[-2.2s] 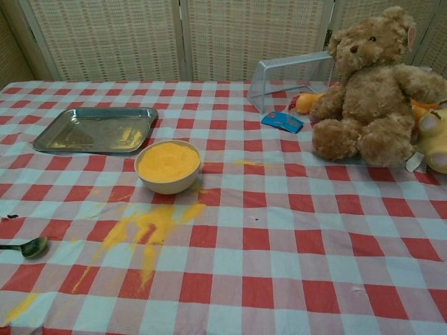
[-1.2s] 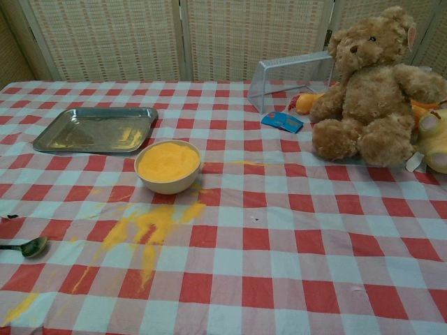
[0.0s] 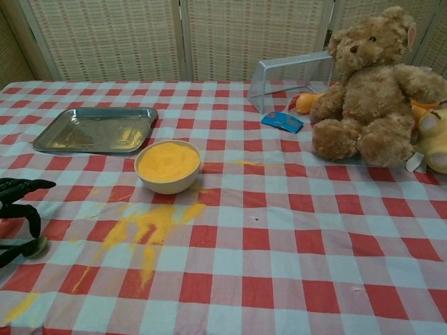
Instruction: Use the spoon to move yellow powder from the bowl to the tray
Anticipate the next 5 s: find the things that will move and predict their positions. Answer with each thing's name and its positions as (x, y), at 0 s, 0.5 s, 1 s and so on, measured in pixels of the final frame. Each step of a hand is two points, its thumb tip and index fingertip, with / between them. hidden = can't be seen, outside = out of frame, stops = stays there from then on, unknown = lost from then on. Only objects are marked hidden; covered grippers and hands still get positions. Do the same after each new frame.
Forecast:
dark green spoon: (21, 247) (21, 247) (22, 246) (20, 246) (20, 244) (17, 241) (16, 236) (13, 219) (55, 185) (109, 155) (153, 153)
five-fingered robot hand: (34, 244)/(36, 236) (34, 245)/(33, 239) (34, 246)/(34, 243) (33, 245)/(27, 248) (31, 243)/(30, 239) (22, 243)/(23, 237) (17, 240)/(19, 232) (13, 223)/(16, 215) (65, 191)/(70, 181) (128, 161)/(135, 152) (171, 159)/(179, 150)

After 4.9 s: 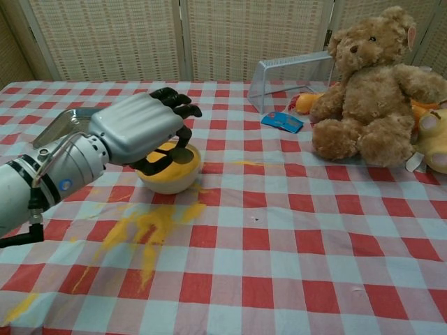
dark green spoon: (152, 153) (154, 154) (144, 157) stops
five-fingered robot hand: (171, 158)/(179, 150) (170, 161)/(178, 151) (163, 165)/(172, 156) (164, 164)/(173, 155) (165, 163)/(173, 155) (163, 159)/(173, 152) (158, 150)/(170, 140) (137, 144)/(151, 131) (116, 144)/(128, 135) (106, 148)/(115, 141) (107, 150)/(113, 146)

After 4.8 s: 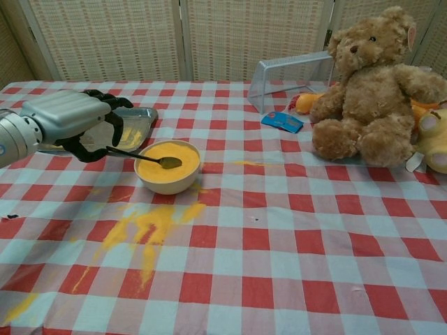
dark green spoon: (146, 157) (146, 157) (146, 157) (146, 158) (144, 162) (144, 156) (148, 148) (148, 145) (142, 146) (136, 152) (141, 144)
five-fingered robot hand: (107, 151)/(115, 145) (108, 150)/(112, 148) (109, 150)/(112, 148) (109, 150)/(111, 148) (109, 148)/(112, 146) (110, 143)/(113, 141) (111, 132)/(115, 129) (112, 124)/(116, 120) (108, 122)/(111, 118) (102, 130)/(106, 126) (108, 120)/(112, 116)

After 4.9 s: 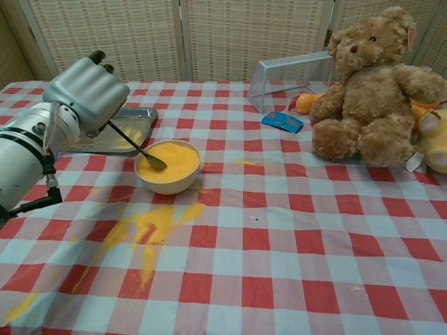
dark green spoon: (138, 147) (152, 133) (149, 145) (144, 150) (144, 141) (148, 130) (147, 137) (148, 146) (145, 140) (146, 131) (143, 141)
five-fingered robot hand: (105, 123)/(110, 119) (118, 108)/(122, 104) (114, 118)/(117, 114) (109, 124)/(112, 121) (108, 118)/(111, 114) (112, 108)/(115, 104) (112, 114)/(116, 110) (111, 125)/(115, 122) (107, 120)/(110, 116) (109, 112)/(112, 108) (106, 122)/(110, 118)

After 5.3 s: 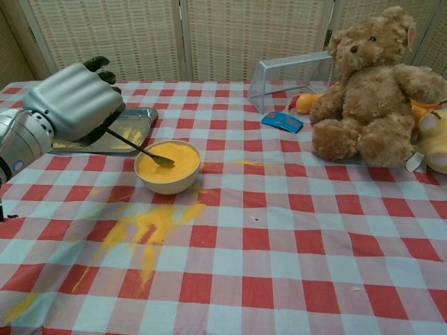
dark green spoon: (140, 149) (141, 147) (131, 156) (136, 151) (139, 141) (144, 135) (128, 138) (127, 126) (107, 107) (81, 118) (94, 137)
five-fingered robot hand: (103, 129)/(106, 126) (100, 126)/(103, 123) (92, 136)/(95, 133) (101, 129)/(104, 126) (104, 118)/(107, 115) (108, 110)/(111, 106) (91, 115)/(94, 112) (88, 104)/(92, 100) (68, 90)/(72, 87) (45, 109)/(48, 105) (70, 121)/(74, 106)

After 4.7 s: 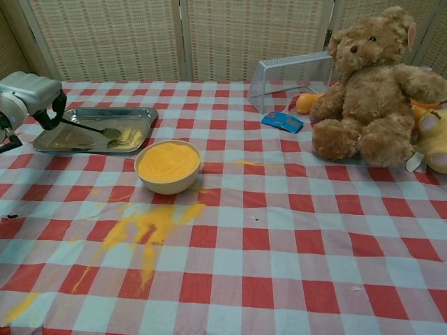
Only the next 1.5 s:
dark green spoon: (92, 129) (96, 143) stops
five-fingered robot hand: (57, 121)/(59, 117) (80, 121)/(84, 98) outside outside

